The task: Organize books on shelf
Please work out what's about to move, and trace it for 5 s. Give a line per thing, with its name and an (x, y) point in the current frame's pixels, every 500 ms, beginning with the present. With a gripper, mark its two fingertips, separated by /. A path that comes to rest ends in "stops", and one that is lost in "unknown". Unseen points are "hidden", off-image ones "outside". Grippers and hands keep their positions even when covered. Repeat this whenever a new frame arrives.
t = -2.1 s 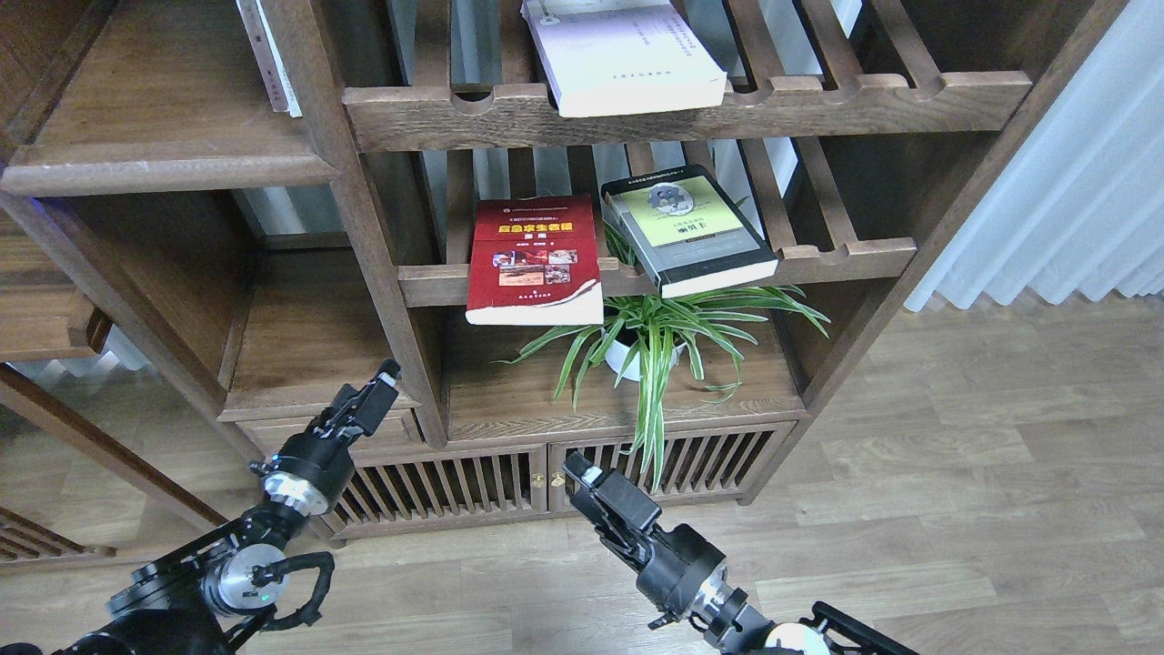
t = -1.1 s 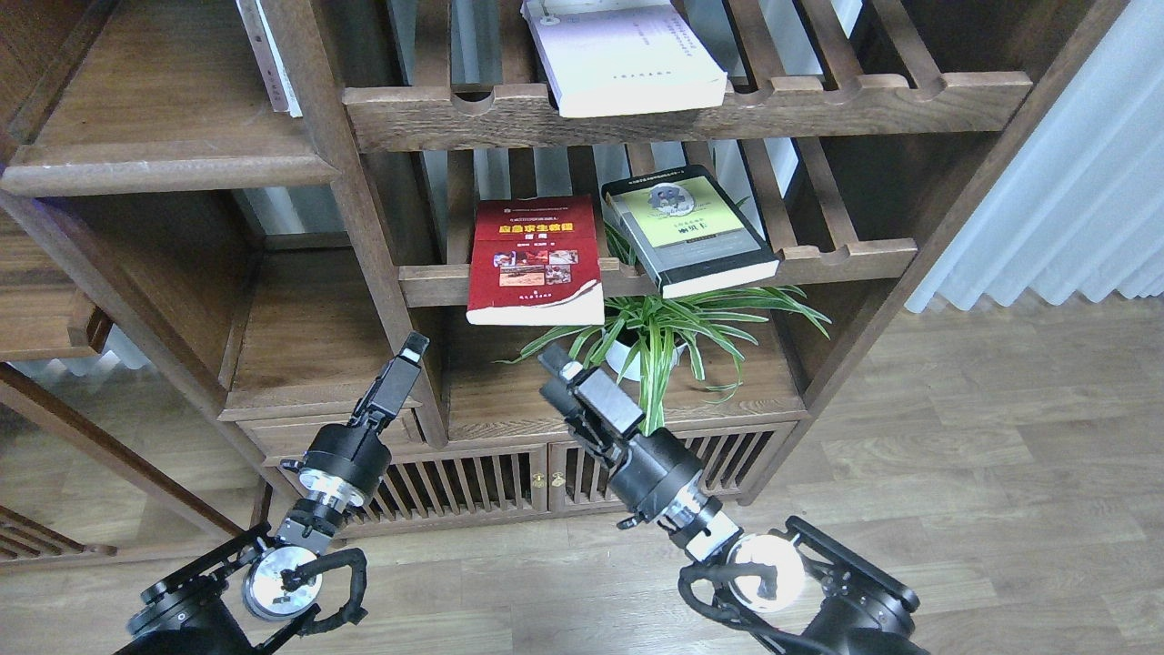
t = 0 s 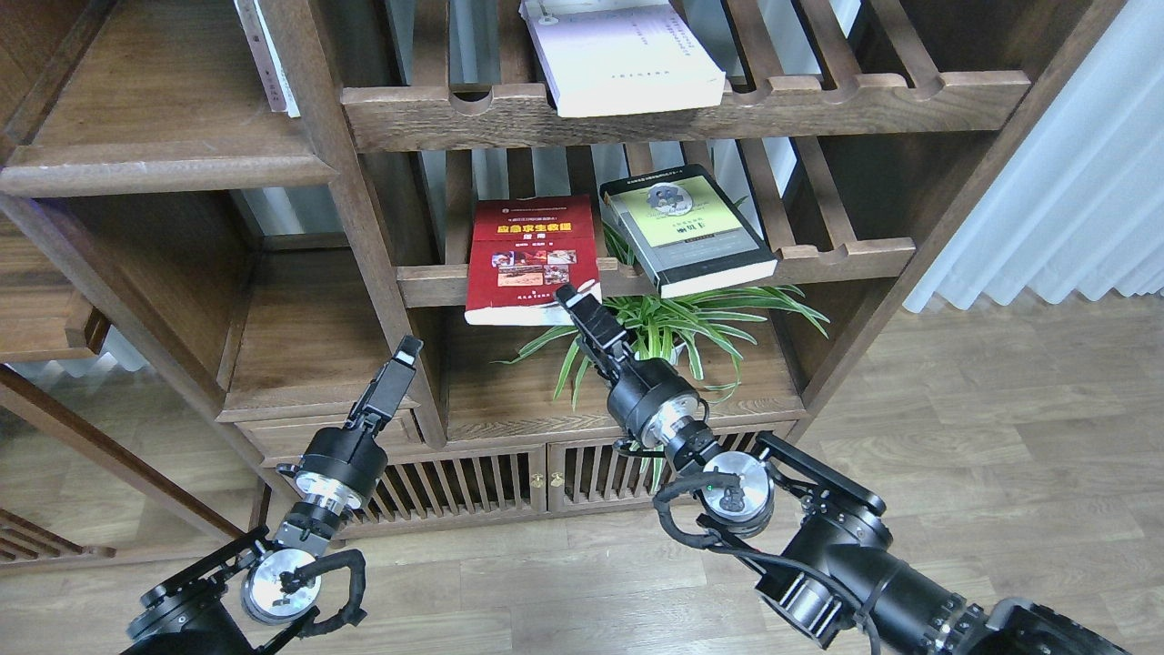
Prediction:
red book: (535, 260) (535, 260) (535, 260) (535, 260) (529, 253) (515, 258) (558, 283) (574, 358) (568, 395) (531, 411) (509, 435)
robot's left gripper: (372, 337)/(439, 375) (369, 338)/(436, 375) (366, 341)/(433, 378) (363, 344)/(430, 380) (364, 344)/(431, 380) (349, 340)/(420, 368) (397, 338)/(461, 369) (470, 333)/(528, 370) (458, 369)/(511, 413) (456, 382)/(507, 426) (478, 389)/(520, 426)
robot's right gripper: (607, 292)/(546, 338) (608, 268)/(551, 315) (608, 274)/(561, 312) (595, 278)/(565, 300) (577, 282)/(575, 283) (554, 288)/(551, 290) (632, 337)/(628, 340) (633, 404)/(631, 406) (619, 414)/(616, 416) (568, 425)/(565, 428) (542, 446)/(538, 450)

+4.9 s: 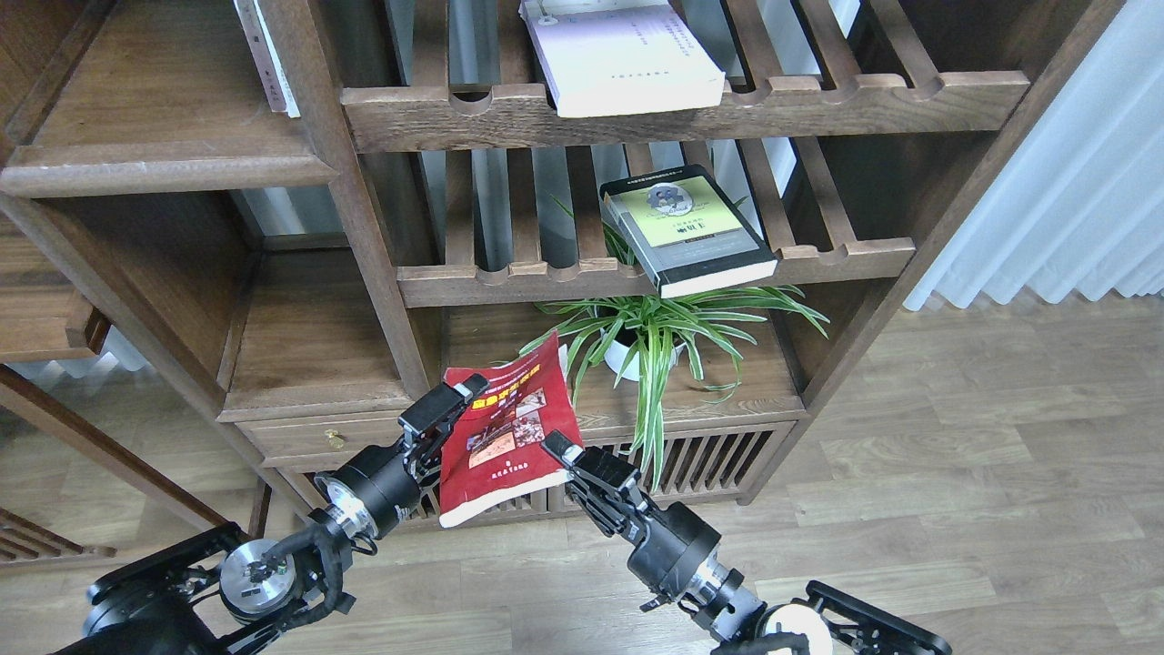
red book: (509, 433) (506, 434) (500, 429) (482, 420) (468, 435) (433, 422) (379, 360) (316, 283) (213, 201) (136, 123) (85, 43)
robot's left gripper: (469, 382)/(516, 422) (505, 418)/(508, 420) (489, 413)/(490, 414) (464, 409)/(464, 409) (450, 421)/(450, 421) (422, 404)/(422, 404) (366, 320)/(366, 320) (314, 257)/(314, 257) (173, 181)/(173, 182) (13, 35)/(13, 36) outside
robot's right gripper: (543, 445)/(540, 449) (543, 444)/(538, 449) (560, 443)/(550, 452) (595, 429)/(549, 471) (648, 386)/(589, 426) (668, 387)/(609, 423) (663, 376)/(606, 416) (664, 377)/(607, 418) (666, 375)/(609, 416) (654, 379)/(598, 421) (643, 381)/(585, 423)

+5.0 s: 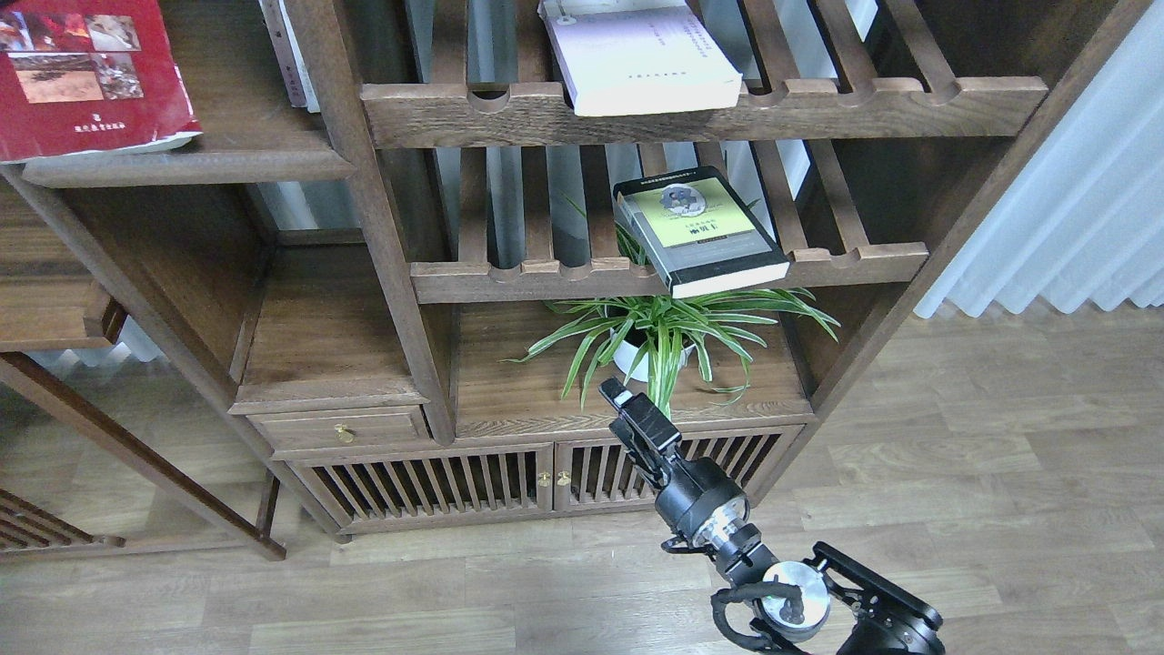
red book: (80, 36) (119, 35) (126, 24) (151, 10) (127, 2) hidden (112, 6) (147, 14) (181, 23) (195, 37) (197, 52)
robot's right gripper: (643, 381)/(585, 424) (641, 382)/(582, 425) (633, 387)/(574, 433) (631, 391)/(572, 436) (629, 393)/(570, 440) (628, 398)/(569, 445) (626, 403)/(566, 450) (618, 406)/(558, 452) stops

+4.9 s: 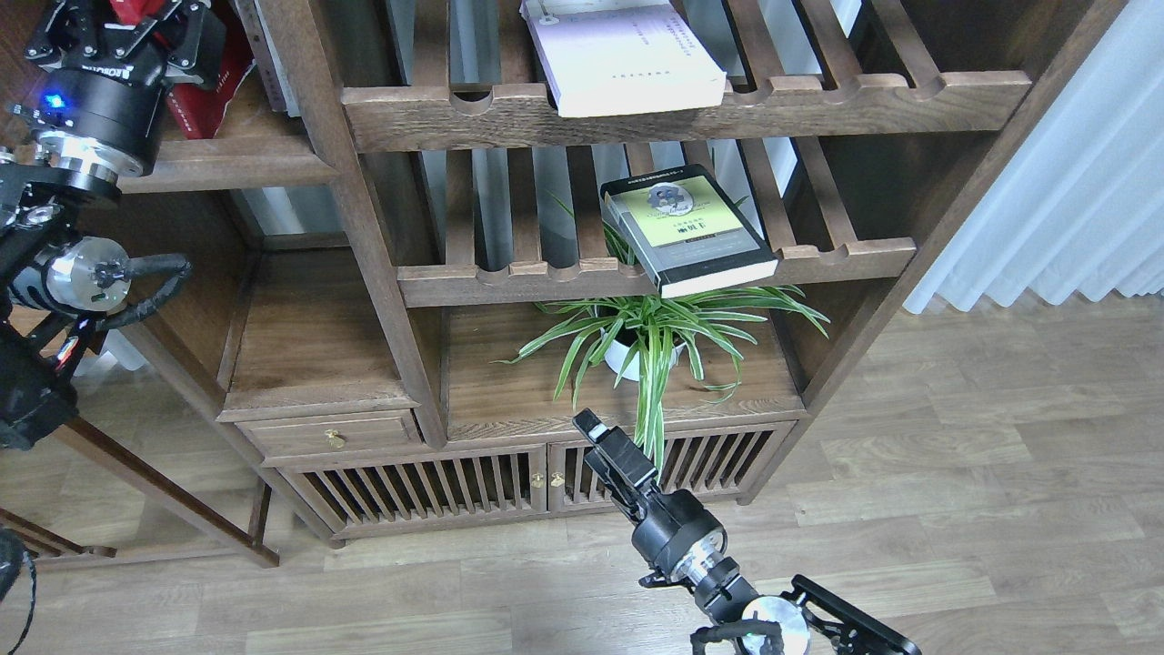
robot's left gripper: outside outside outside outside (77, 102)/(199, 125) (274, 303)/(365, 330) (324, 341)/(410, 369) (375, 365)/(458, 396) (401, 372)/(482, 407) (402, 369)/(483, 405) (405, 350)/(487, 384)
robot's right gripper: (618, 410)/(558, 457) (618, 415)/(558, 461) (617, 413)/(557, 460) (620, 397)/(557, 444) (628, 368)/(561, 413) (647, 350)/(579, 391) (716, 297)/(647, 325) (734, 274)/(672, 295) (731, 262)/(681, 276) (709, 264)/(706, 264) (714, 259)/(711, 260)

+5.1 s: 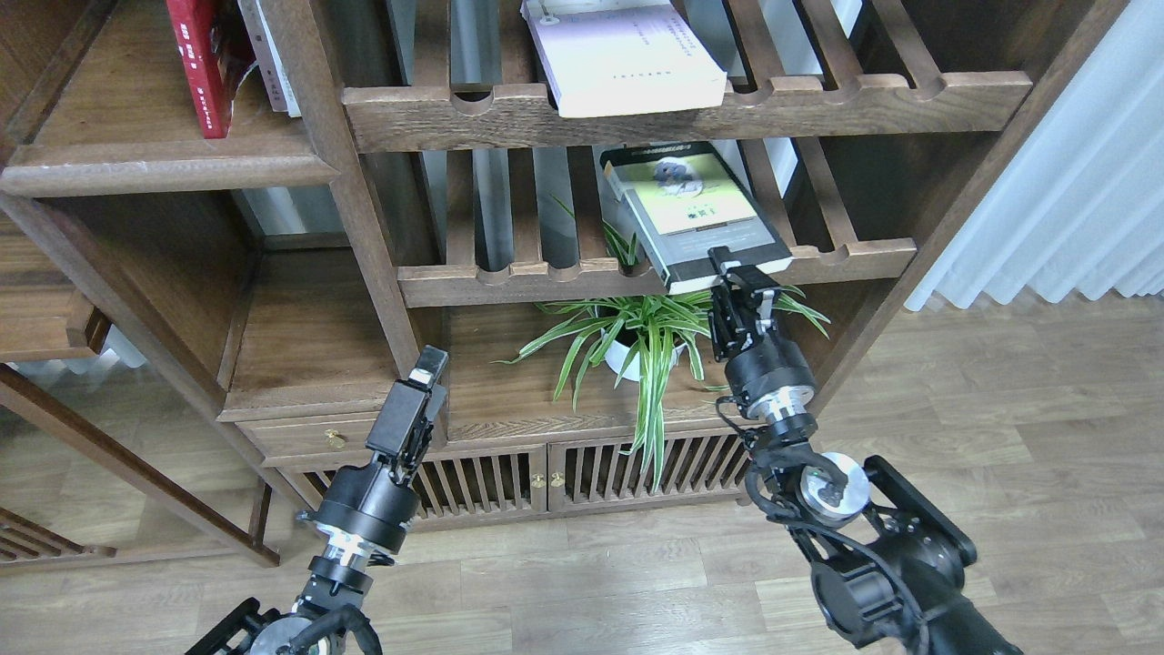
green and black book: (695, 215) (715, 222) (638, 250) (586, 304) (533, 348) (507, 371) (505, 373) (504, 372) (507, 370) (509, 378) (489, 396)
robot's left gripper: (420, 346)/(501, 384) (506, 363)/(574, 418) (502, 366)/(564, 427) (478, 342)/(540, 404) (467, 345)/(527, 405) (475, 347)/(526, 399) (486, 360)/(505, 381) (493, 366)/(498, 371) (494, 364)/(498, 369) (503, 375)/(507, 379) (482, 391)/(485, 396)
robot's right gripper: (729, 256)/(726, 257) (732, 272)/(728, 273) (670, 311)/(666, 312) (635, 346)/(632, 348) (583, 394)/(579, 396) (560, 418)/(556, 420) (557, 420)/(553, 423) (558, 420)/(547, 427) (580, 410)/(532, 443) (633, 385)/(561, 427) (700, 364)/(631, 393)

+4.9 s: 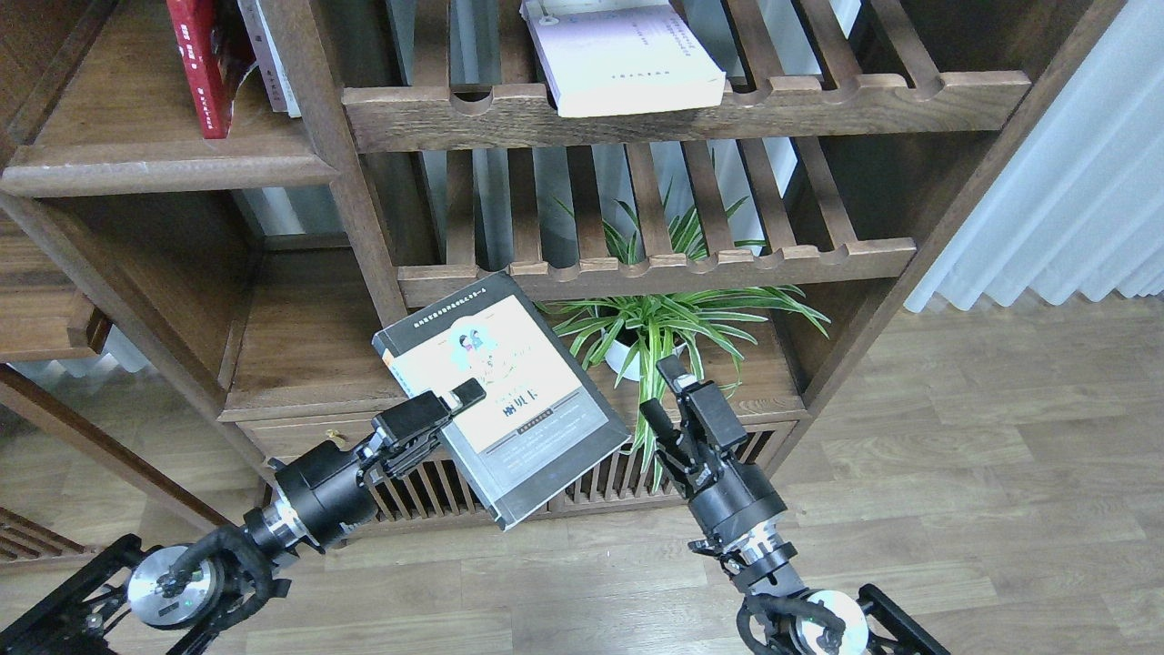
red book: (207, 53) (207, 53) (207, 53) (207, 53) (207, 53) (204, 51) (190, 51) (148, 78) (138, 84) stops
green and black book: (500, 395) (432, 383) (367, 299) (289, 269) (199, 211) (137, 161) (88, 100) (92, 53) (102, 31) (112, 13) (121, 10)
robot's left gripper: (485, 391)/(488, 396) (422, 369)/(425, 375) (364, 291)/(367, 299) (282, 257)/(286, 265) (185, 191)/(189, 200) (121, 145)/(127, 156) (40, 52)/(47, 62) outside/(47, 4) outside outside outside

